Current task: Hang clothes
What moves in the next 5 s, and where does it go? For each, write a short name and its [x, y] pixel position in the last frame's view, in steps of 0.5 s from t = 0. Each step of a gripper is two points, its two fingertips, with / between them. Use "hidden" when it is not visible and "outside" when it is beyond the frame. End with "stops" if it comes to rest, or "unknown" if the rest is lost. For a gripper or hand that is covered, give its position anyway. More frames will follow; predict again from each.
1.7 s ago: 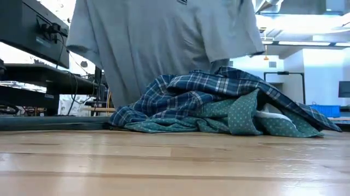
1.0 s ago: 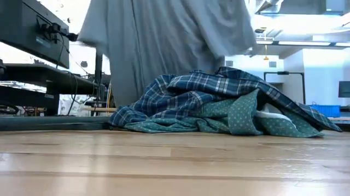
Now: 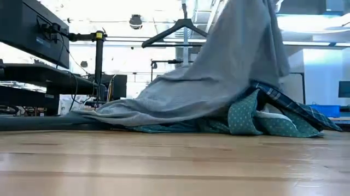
gray T-shirt: [211, 76] [187, 95] [178, 102] stops
left gripper: outside outside outside outside outside [142, 4]/[148, 1] [143, 12]/[149, 8] [146, 18]/[149, 16] [142, 20]/[144, 19] [138, 19]/[141, 17] outside
right gripper: outside outside outside outside [222, 11]/[224, 7] [221, 12]/[223, 7] [220, 13]/[222, 8] [219, 12]/[221, 7] [219, 9]/[221, 4] [218, 7]/[220, 2] [210, 7]/[212, 2]

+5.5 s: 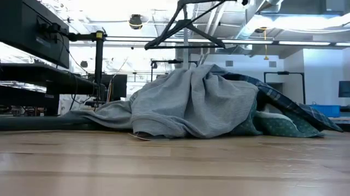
gray T-shirt: [178, 102] [178, 102] [178, 102] [178, 102] [178, 102] [178, 102] [178, 102] [177, 100] [175, 91] [173, 81] [180, 98]
black clothes hanger: [186, 14] [190, 27] [186, 32] [184, 32] stops
black clothes hanger: [49, 121] [49, 121] [49, 121] [49, 121] [49, 121] [49, 122] [49, 124] [53, 117] [63, 95] [72, 72] [109, 31]
left gripper: outside [131, 4]/[134, 3] [128, 8]/[131, 5] [110, 26]/[114, 20] [59, 84]/[64, 79] [34, 115]/[42, 112] [40, 123]/[51, 120] [54, 116]/[67, 110] [46, 99]/[56, 93] [37, 81]/[46, 75] outside
right gripper: [218, 1]/[220, 0] [216, 16]/[219, 17] [226, 19]/[232, 24] [226, 3]/[230, 3] [217, 12]/[220, 13] [220, 19]/[222, 20] [221, 21]/[224, 23] [225, 24]/[228, 26] stops

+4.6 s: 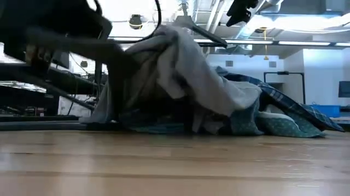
gray T-shirt: [172, 79] [182, 102] stops
black clothes hanger: [74, 68] [118, 22] hidden hidden hidden hidden [171, 12] [182, 18] [186, 29] [189, 28] [191, 26]
left gripper: [36, 77]/[44, 72] outside outside outside outside outside [130, 2]/[133, 1] [129, 7]/[134, 6] [127, 11]/[132, 10] [119, 25]/[124, 23] [106, 46]/[110, 43]
right gripper: [225, 24]/[228, 26] [224, 26]/[226, 27] [211, 19]/[214, 19] [199, 12]/[202, 11] [194, 8]/[197, 8] [201, 9]/[204, 11] [209, 10]/[210, 14] [206, 22]/[208, 26] [203, 34]/[205, 37] [210, 20]/[213, 27] [217, 6]/[220, 15]

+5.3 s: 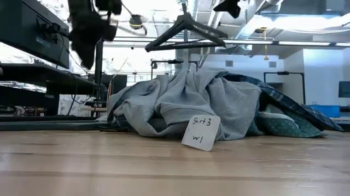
black clothes hanger: [48, 126] [48, 126] [48, 126] [47, 97] [119, 29] [152, 4] [159, 2] [156, 6] [148, 13] [176, 20] [191, 24]
left gripper: [89, 69]/[93, 65] [51, 99]/[58, 96] [33, 130]/[42, 123] [15, 101]/[25, 93] outside outside outside outside [89, 22]/[92, 20] [104, 22]/[109, 21] [111, 22]/[114, 21]
right gripper: [213, 9]/[215, 11] [210, 7]/[207, 24] [212, 3]/[209, 23] [214, 5]/[212, 23] [211, 1]/[206, 11] [193, 0]/[197, 5] [170, 4]/[176, 7] [174, 8]/[179, 8] [197, 10]/[200, 7] [213, 9]/[215, 5] [220, 10]/[222, 13]

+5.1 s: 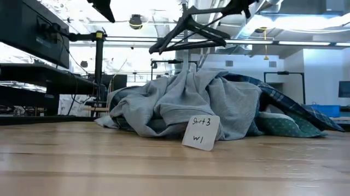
black clothes hanger: [192, 25] [187, 29] [186, 30] stops
left gripper: [112, 22]/[115, 21] [111, 21]/[114, 19] [118, 13]/[121, 10] [120, 9]/[122, 6] [121, 5]/[123, 3] [123, 25]/[126, 23] [113, 50]/[115, 46] [101, 65]/[103, 61] [95, 63]/[96, 60] [94, 70]/[95, 66] [93, 71]/[95, 67]
right gripper: [220, 10]/[223, 15] [240, 5]/[243, 7] [241, 20]/[244, 24] [264, 36]/[265, 41] [269, 51]/[269, 57] [267, 64]/[267, 70] stops

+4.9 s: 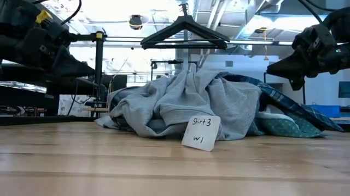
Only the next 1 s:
left gripper: [94, 74]/[95, 71] [93, 58]/[95, 54] [95, 61]/[96, 58]

